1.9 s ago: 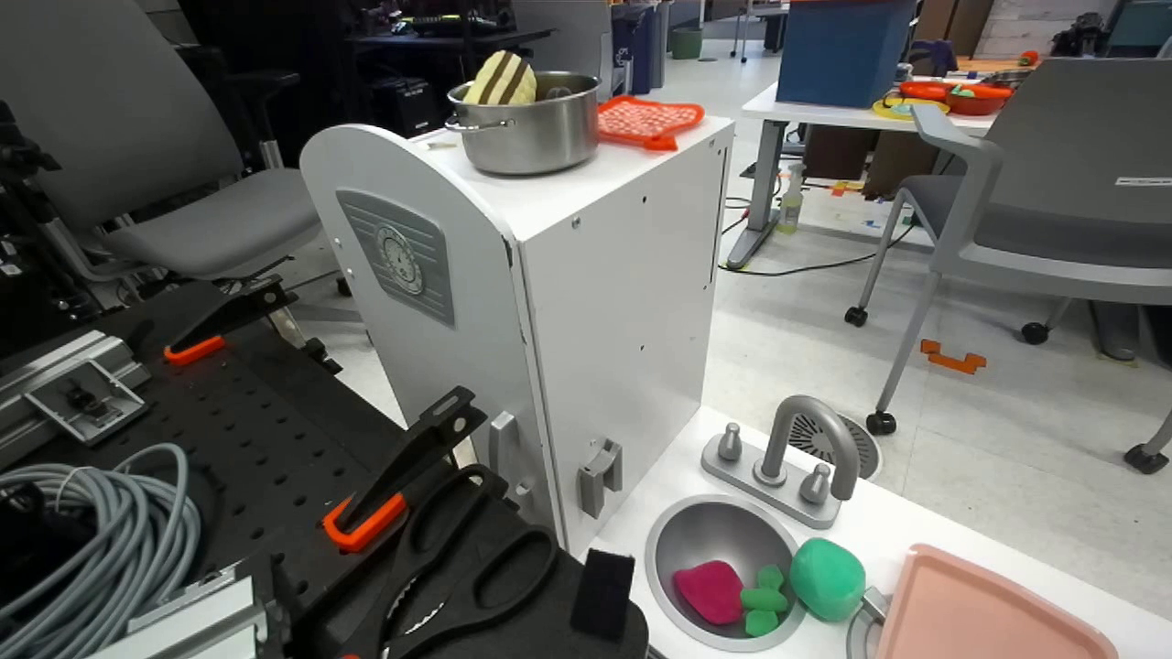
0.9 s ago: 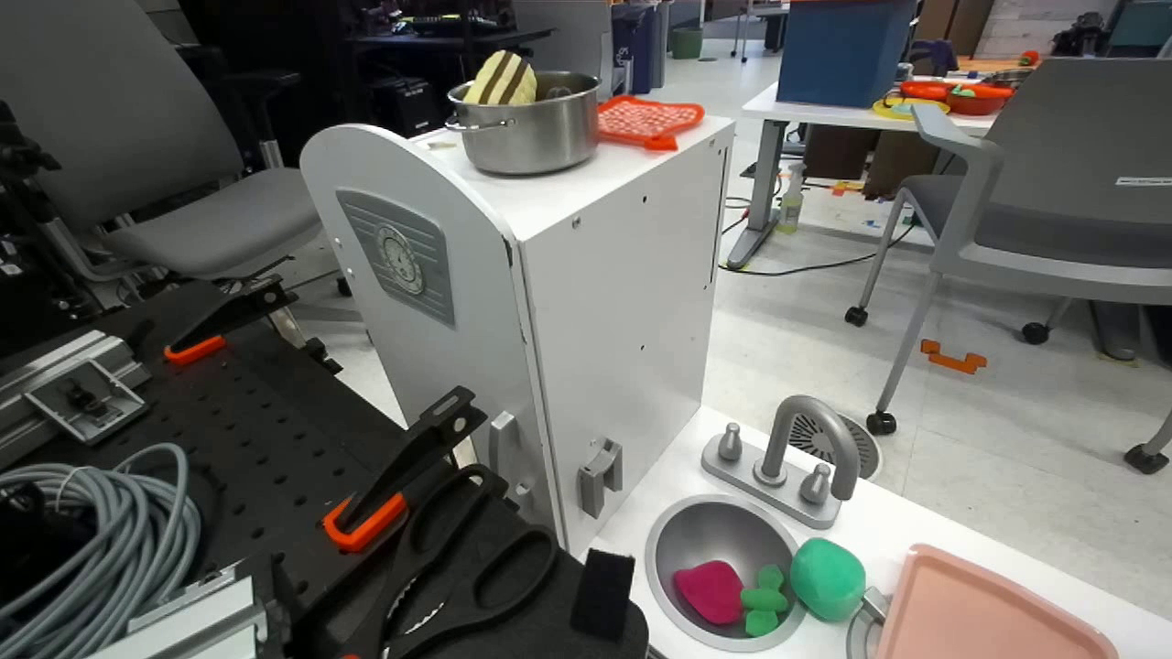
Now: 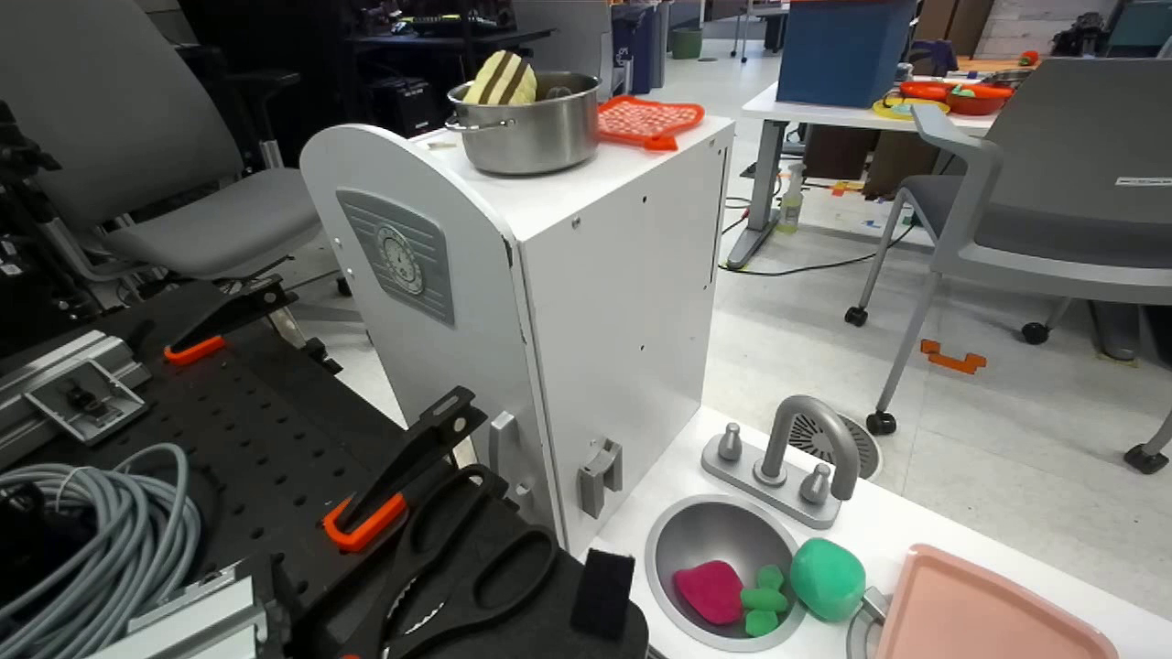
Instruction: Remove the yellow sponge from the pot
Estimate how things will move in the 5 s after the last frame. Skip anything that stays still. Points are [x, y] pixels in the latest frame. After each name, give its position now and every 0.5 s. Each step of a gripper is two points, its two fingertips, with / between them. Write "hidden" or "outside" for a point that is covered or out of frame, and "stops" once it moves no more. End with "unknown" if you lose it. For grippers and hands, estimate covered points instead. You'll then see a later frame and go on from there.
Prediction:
black robot gripper: outside outside [516, 29]/[464, 19] [511, 36]/[458, 27] [514, 47]/[461, 37] [526, 82]/[471, 65] [529, 101]/[482, 81] [526, 105]/[493, 87] [522, 107]/[503, 90] [524, 103]/[509, 86] [529, 81]/[514, 66]

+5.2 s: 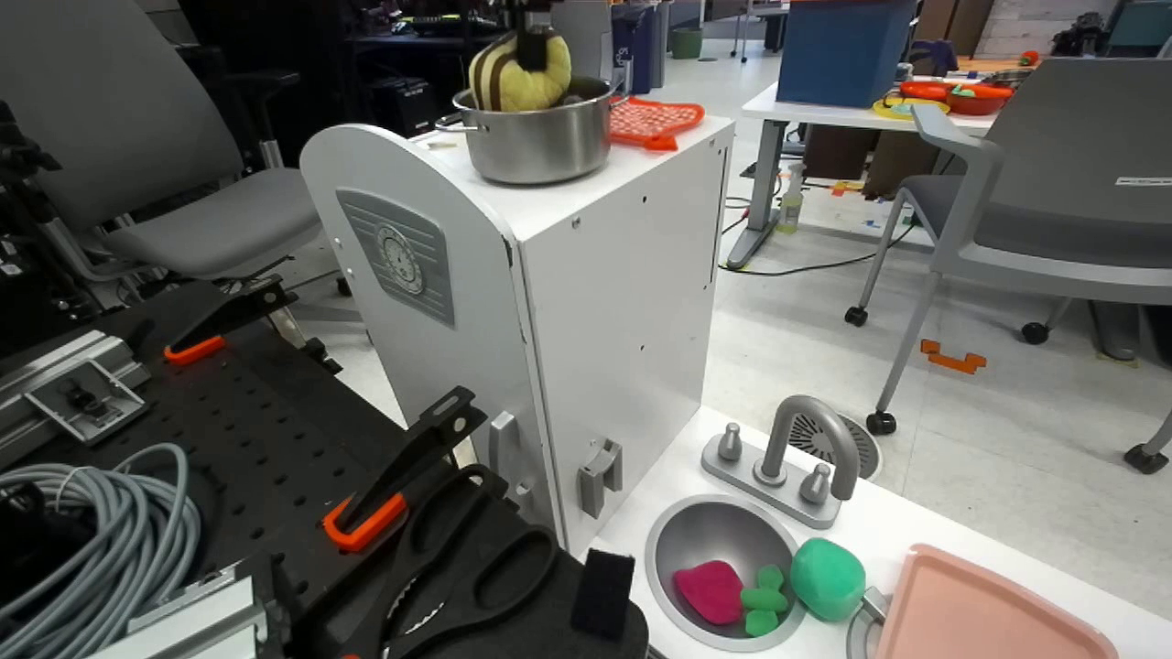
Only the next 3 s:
yellow quilted sponge with brown stripes: [520, 75] [549, 37] [592, 6] [695, 22] [751, 257] [795, 635] hidden

